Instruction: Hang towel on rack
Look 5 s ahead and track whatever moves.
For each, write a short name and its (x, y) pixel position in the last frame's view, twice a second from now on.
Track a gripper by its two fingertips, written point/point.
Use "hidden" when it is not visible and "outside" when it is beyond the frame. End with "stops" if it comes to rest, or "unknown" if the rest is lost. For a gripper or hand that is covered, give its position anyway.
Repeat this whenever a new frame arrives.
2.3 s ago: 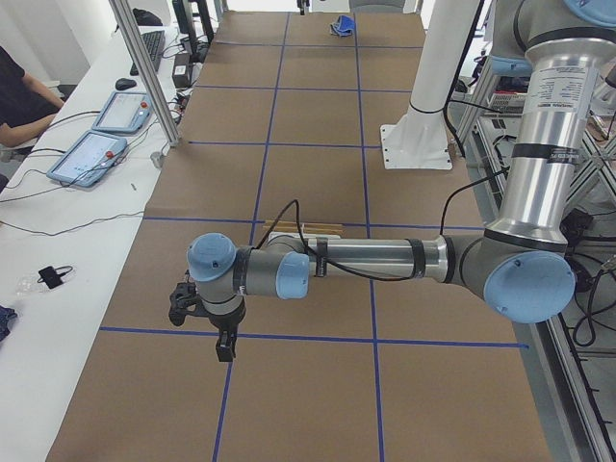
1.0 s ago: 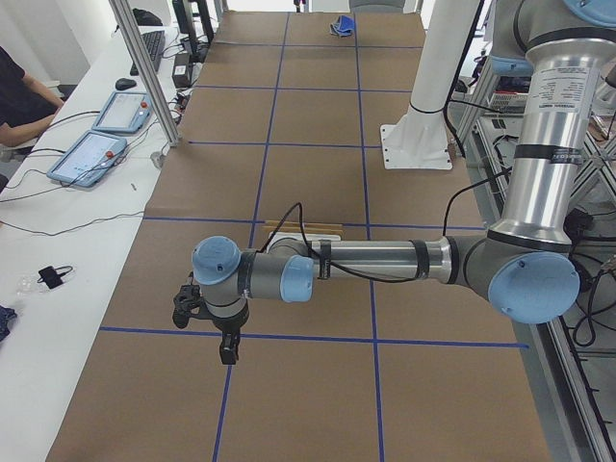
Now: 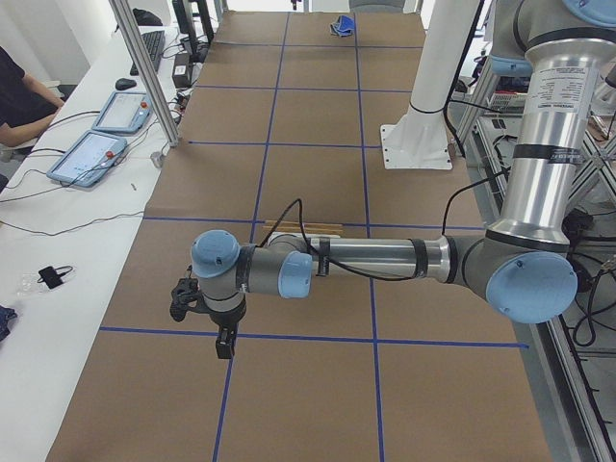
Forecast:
robot's right gripper: (297, 12)/(301, 4) (298, 13)/(303, 5) (303, 14)/(307, 5) (325, 17)/(325, 8) (336, 23)/(335, 15) (346, 21)/(346, 13) stops

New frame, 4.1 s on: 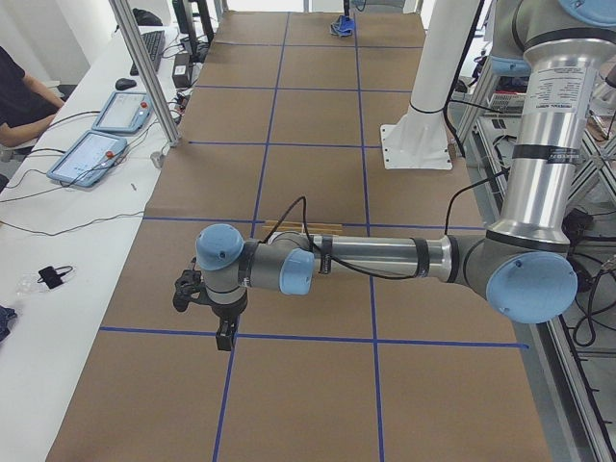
blue towel: (342, 26) (342, 26) (342, 26) (339, 24) (328, 19) (306, 14) (284, 10) (292, 27) (301, 45) (308, 61) (313, 70)
robot's left gripper: (230, 345)/(238, 310) (230, 345)/(239, 311) (230, 344)/(238, 310) (229, 342)/(238, 308) (224, 335)/(233, 302) (195, 283)/(203, 253) (210, 214)/(210, 190) (240, 164)/(233, 145) (260, 136)/(249, 117) (278, 115)/(265, 98) (293, 96)/(280, 79)
robot's right gripper: (349, 22)/(349, 14) (347, 23)/(347, 15) (346, 23)/(346, 16) (341, 18)/(341, 18) (323, 4)/(323, 4) outside outside (287, 1)/(287, 1) (299, 26)/(298, 25) (306, 46)/(306, 46) (313, 58)/(313, 58)

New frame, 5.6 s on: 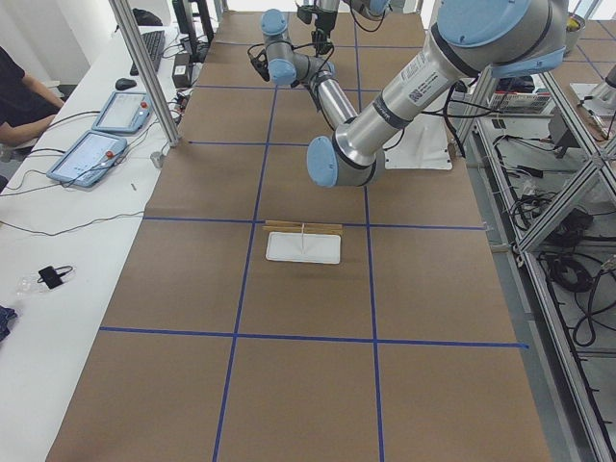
blue towel: (319, 81) (318, 83) (317, 86) (316, 87) (309, 97) (294, 120) (280, 143) (287, 185) (297, 212) (304, 227) (307, 234)
robot's left gripper: (293, 86)/(280, 70) (302, 87)/(289, 71) (310, 88)/(298, 72) (307, 80)/(303, 73) (295, 75)/(295, 75) (278, 87)/(277, 87) (271, 109)/(271, 109) (276, 160)/(276, 159) (299, 213)/(299, 212) (305, 243)/(305, 242) (296, 258)/(290, 244)
robot's right gripper: (318, 64)/(317, 63) (318, 66)/(318, 65) (315, 65)/(315, 65) (314, 65)/(314, 64) (315, 65)/(314, 64) (322, 56)/(318, 50) (315, 40)/(314, 30) (305, 30)/(305, 20) (302, 28)/(303, 19) stops

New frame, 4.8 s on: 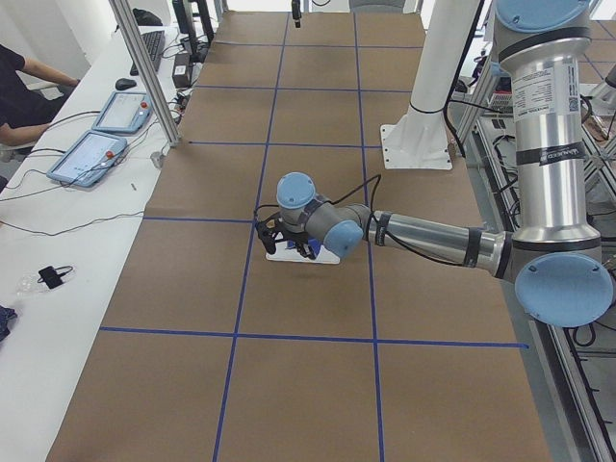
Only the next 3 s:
robot's left gripper: (299, 248)/(298, 246) (290, 271)/(280, 246) (259, 307)/(258, 277) (229, 331)/(242, 299) (230, 343)/(244, 310) stops
robot's right gripper: (299, 28)/(300, 20) (299, 27)/(301, 18) (300, 24)/(302, 15) (297, 19)/(300, 11) (303, 16)/(306, 8) (305, 10)/(309, 3) (306, 9)/(310, 1)

